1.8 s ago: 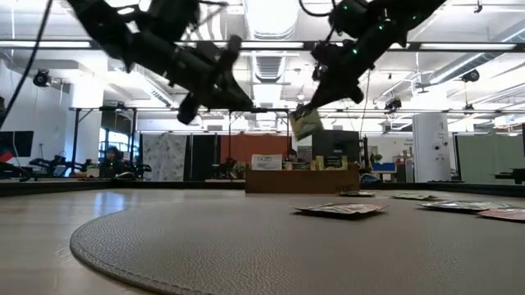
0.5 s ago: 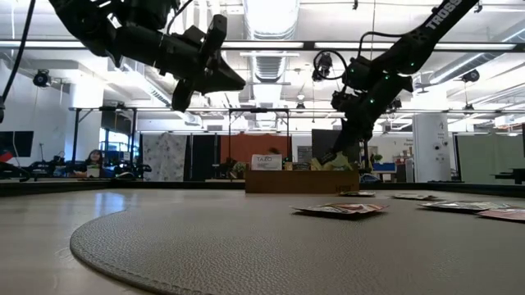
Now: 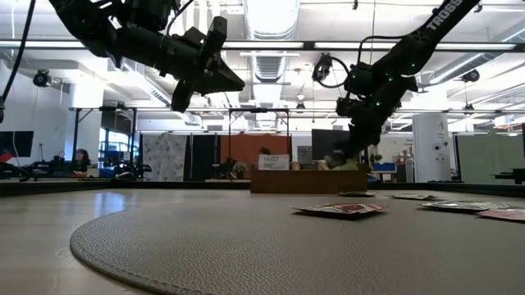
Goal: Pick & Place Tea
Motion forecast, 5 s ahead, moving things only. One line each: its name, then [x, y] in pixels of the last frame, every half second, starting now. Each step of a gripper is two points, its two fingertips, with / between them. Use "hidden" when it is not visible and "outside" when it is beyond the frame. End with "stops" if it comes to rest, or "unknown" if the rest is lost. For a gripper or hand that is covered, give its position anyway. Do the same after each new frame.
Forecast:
robot's left gripper: [242, 87]/[243, 84] [242, 87]/[243, 84] [241, 90]/[243, 87] [239, 96]/[241, 93] [240, 97]/[242, 95] [238, 104]/[240, 102] [237, 109]/[239, 107] [278, 116]/[279, 114] [317, 152]/[319, 150] [312, 184]/[314, 183] [315, 180]/[318, 178]
robot's right gripper: [342, 159]/[342, 159] [346, 157]/[346, 157] [361, 161]/[361, 161] [360, 154]/[360, 156] [359, 151]/[361, 151] [339, 174]/[342, 175] [349, 170]/[352, 171] [376, 166]/[383, 169] [376, 198]/[382, 199] [372, 200]/[377, 201] [367, 181]/[371, 183]

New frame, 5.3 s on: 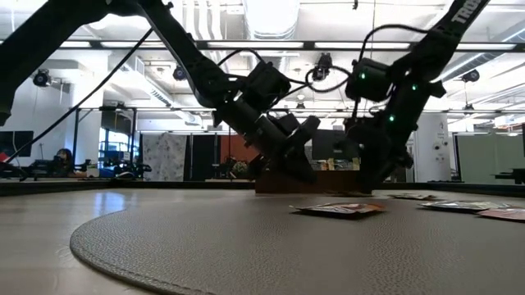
green tea packet: [348, 194] [342, 193] [337, 193] [334, 193] [332, 194] [333, 194] [333, 193] [332, 193] [332, 193] [328, 194] [325, 194]
robot's left gripper: [311, 181]/[314, 180] [311, 192]/[313, 191] [306, 172]/[308, 170] [302, 187]/[304, 185] [308, 192]/[311, 189] [304, 190]/[307, 188] [304, 184]/[306, 182] [306, 187]/[309, 184] [311, 188]/[314, 185] [313, 184]/[316, 181] [291, 167]/[294, 165]
robot's right gripper: [359, 191]/[363, 192] [353, 198]/[356, 199] [351, 197]/[356, 199] [344, 194]/[350, 196] [339, 190]/[344, 193] [343, 193]/[348, 196] [343, 193]/[349, 196] [344, 194]/[349, 197] [344, 194]/[350, 197] [343, 204]/[349, 207] [338, 201]/[344, 205]

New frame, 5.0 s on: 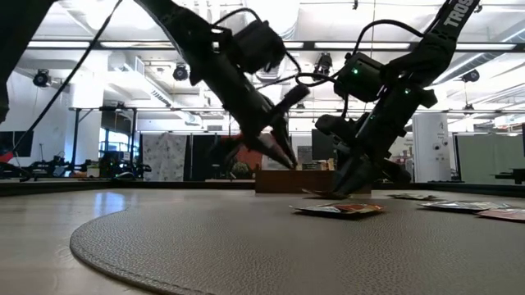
green tea packet: [325, 194] [322, 194] [322, 194] [322, 194] [322, 194] [322, 194] [324, 194] [328, 180] [295, 142] [280, 111] [287, 91]
robot's left gripper: [291, 167]/[294, 165] [298, 184]/[301, 181] [298, 186]/[302, 183] [298, 185]/[305, 178] [295, 193]/[304, 184] [299, 190]/[310, 179] [306, 193]/[314, 185] [312, 178]/[312, 178] [277, 131]/[277, 131] [263, 101]/[263, 101] [274, 75]/[274, 75]
robot's right gripper: [338, 201]/[344, 205] [332, 198]/[339, 201] [332, 198]/[338, 201] [332, 197]/[338, 201] [331, 197]/[337, 200] [326, 193]/[332, 197] [325, 192]/[331, 197] [314, 175]/[320, 179] [345, 108]/[345, 110] [327, 83]/[325, 86] [305, 64]/[304, 65]

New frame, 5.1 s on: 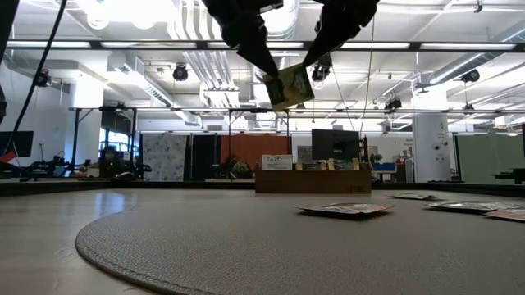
green tea packet: [289, 87] [290, 84] [291, 84] [292, 84] [298, 78] [287, 20] [277, 3] [275, 1] hidden hidden [282, 21]
robot's left gripper: [274, 74]/[274, 74] [274, 74]/[274, 74] [276, 72]/[276, 72] [278, 70]/[278, 70] [262, 34]/[262, 34] outside [266, 9]/[266, 8] outside [263, 1]/outside outside [271, 18]/[272, 18]
robot's right gripper: [306, 64]/[305, 65] [302, 53]/[302, 54] [300, 66]/[299, 68] [296, 80]/[296, 80] [302, 76]/[302, 76] [295, 12]/[295, 12] [282, 2]/[282, 2] outside outside outside [289, 21]/[293, 33]

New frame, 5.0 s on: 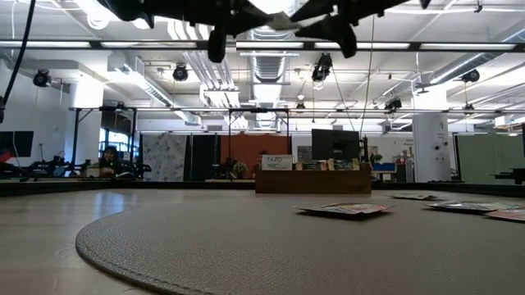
green tea packet: [282, 21] [286, 67] [292, 79] [292, 78] [305, 97] [317, 117] [329, 134] [339, 149] [347, 161] stops
robot's left gripper: [271, 18]/[272, 18] [279, 63]/[279, 63] [285, 72]/[285, 72] [285, 71]/[286, 71] [269, 92]/[273, 90] [220, 75]/[224, 70] [201, 71]/[205, 66] [203, 79]/[208, 74] stops
robot's right gripper: [289, 21]/[293, 33] [311, 39]/[310, 47] [295, 59]/[293, 63] [296, 69]/[296, 69] [298, 73]/[298, 73] [317, 104]/[317, 104] [345, 135]/[345, 135] [347, 147]/[347, 147] [351, 158]/[350, 158] [353, 164]/[352, 163] [349, 146]/[348, 146]

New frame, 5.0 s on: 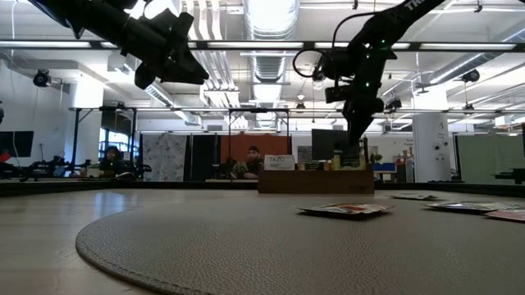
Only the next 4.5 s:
pale green tea packet: [414, 197] [414, 197] [414, 197] [414, 197] [414, 197] [416, 196] [418, 195] [382, 194] [319, 193] [280, 193]
taupe leather mat: [320, 239] [320, 239] [320, 239] [320, 239] [320, 239] [320, 239] [320, 239] [320, 239] [308, 241] [290, 243]
red patterned tea packet: [345, 210] [345, 210] [345, 210] [345, 210] [345, 210] [345, 210] [345, 210] [345, 210] [338, 210] [327, 211]
grey-green patterned tea packet: [471, 206] [471, 206] [471, 206] [471, 206] [471, 206] [471, 206] [471, 206] [471, 206] [459, 206] [441, 205]
pink tea packet: [511, 216] [511, 216] [511, 216] [511, 216] [511, 216] [511, 216] [511, 216] [511, 216] [505, 215] [497, 213]
robot's left gripper: [203, 81]/[208, 77] [205, 80]/[209, 76] [201, 92]/[205, 85] [200, 93]/[204, 85] [199, 94]/[205, 86] [202, 100]/[208, 91] [207, 112]/[213, 103] [222, 136]/[229, 128] [227, 134]/[233, 125] [228, 132]/[234, 124]
robot's right gripper: [349, 146]/[348, 146] [384, 135]/[385, 137] [420, 146]/[422, 149] [451, 174]/[453, 175] [417, 171]/[420, 173] [400, 170]/[402, 172] [426, 191]/[430, 193] [417, 202]/[421, 204] [343, 207]/[346, 209] [273, 155]/[276, 158]

